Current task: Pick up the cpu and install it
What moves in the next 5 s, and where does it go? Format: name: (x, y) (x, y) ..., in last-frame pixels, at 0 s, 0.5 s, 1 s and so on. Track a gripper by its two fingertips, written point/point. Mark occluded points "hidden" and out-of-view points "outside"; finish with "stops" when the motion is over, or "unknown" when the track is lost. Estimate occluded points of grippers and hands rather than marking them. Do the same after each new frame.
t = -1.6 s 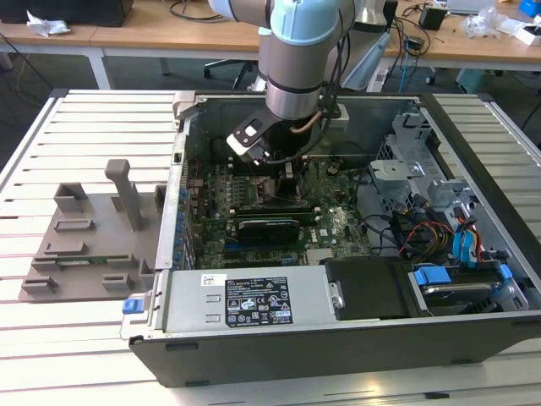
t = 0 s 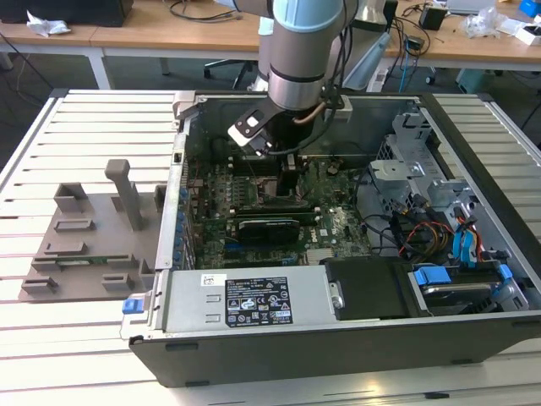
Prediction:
gripper: (282, 196)/(278, 175) (281, 189)/(279, 177) (281, 178)/(281, 178) (281, 173)/(281, 172) (282, 166)/(282, 166) (283, 162)/(283, 161) (284, 154)/(284, 154) (284, 149)/(284, 149) stops

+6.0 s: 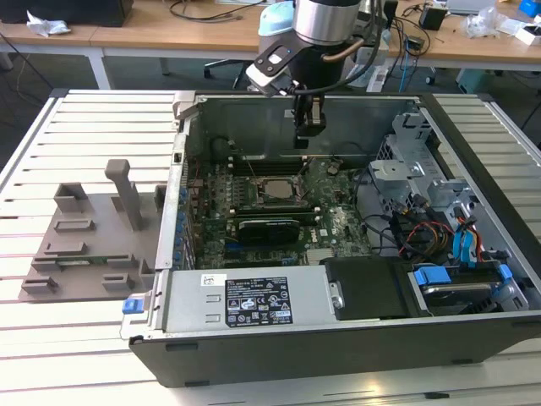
gripper: (298, 148)/(298, 148) (306, 148)/(306, 148) (313, 148)/(313, 148) (319, 149)/(319, 148) (326, 153)/(326, 152) (329, 158)/(329, 158) (328, 164)/(328, 164) (327, 168)/(327, 168) (323, 169)/(323, 169) (321, 169)/(321, 169) (318, 169)/(318, 169)

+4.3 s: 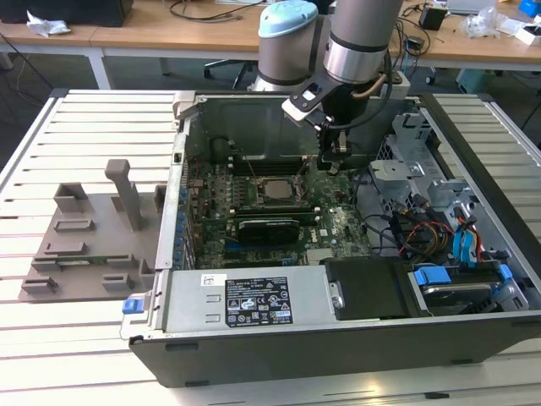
metal CPU socket load plate: (303, 178) (302, 178) (300, 177) (299, 177) (297, 177) (287, 183) (278, 189) stops
gripper: (322, 169)/(322, 169) (319, 169)/(319, 169) (316, 169)/(316, 169) (313, 169)/(313, 169) (310, 169)/(310, 169) (306, 170)/(306, 169) (301, 170)/(301, 170) (295, 170)/(295, 170) (291, 170)/(291, 170) (287, 173)/(286, 173) (282, 177)/(282, 177)

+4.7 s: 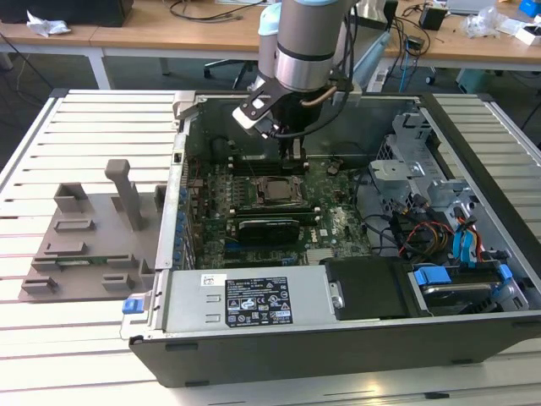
gripper: (285, 175)/(285, 174) (280, 179)/(280, 178) (274, 183)/(274, 183) (270, 187)/(269, 187) (266, 189)/(266, 188) (264, 190)/(264, 189) (272, 189)/(272, 189) (273, 185)/(273, 185) (274, 179)/(274, 179) (274, 174)/(274, 173) (275, 166)/(275, 166)

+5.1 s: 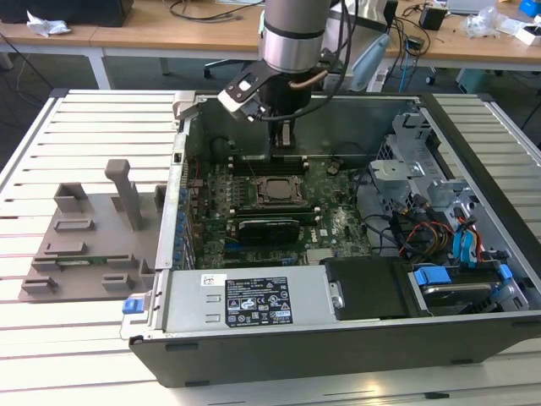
gripper: (275, 164)/(275, 164) (276, 157)/(276, 157) (277, 148)/(277, 147) (277, 142)/(277, 142) stops

